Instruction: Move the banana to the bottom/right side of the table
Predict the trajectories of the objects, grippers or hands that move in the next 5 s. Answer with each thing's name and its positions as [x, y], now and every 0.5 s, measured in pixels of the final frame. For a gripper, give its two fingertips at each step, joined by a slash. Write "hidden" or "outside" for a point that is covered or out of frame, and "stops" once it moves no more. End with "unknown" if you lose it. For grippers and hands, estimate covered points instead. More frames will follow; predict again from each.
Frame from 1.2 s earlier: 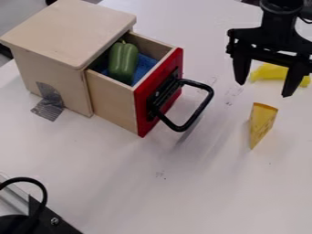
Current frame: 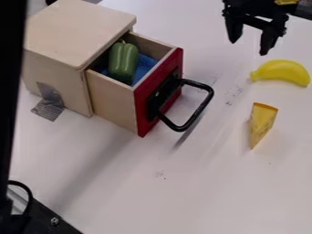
yellow toy banana: [281, 72] [282, 72] [283, 72] [283, 72] [283, 73] [286, 47] [252, 48] [243, 92] [235, 135] [226, 178] [224, 187]
black robot gripper: [233, 42]/[263, 55] [248, 46]/[267, 61] [271, 57]/[285, 75] [273, 56]/[288, 74] [268, 69]/[280, 85] [268, 47]/[290, 59] [232, 52]/[261, 63] [222, 91]/[251, 105] [211, 130]/[242, 148] [201, 170]/[232, 191] [188, 153]/[234, 176]

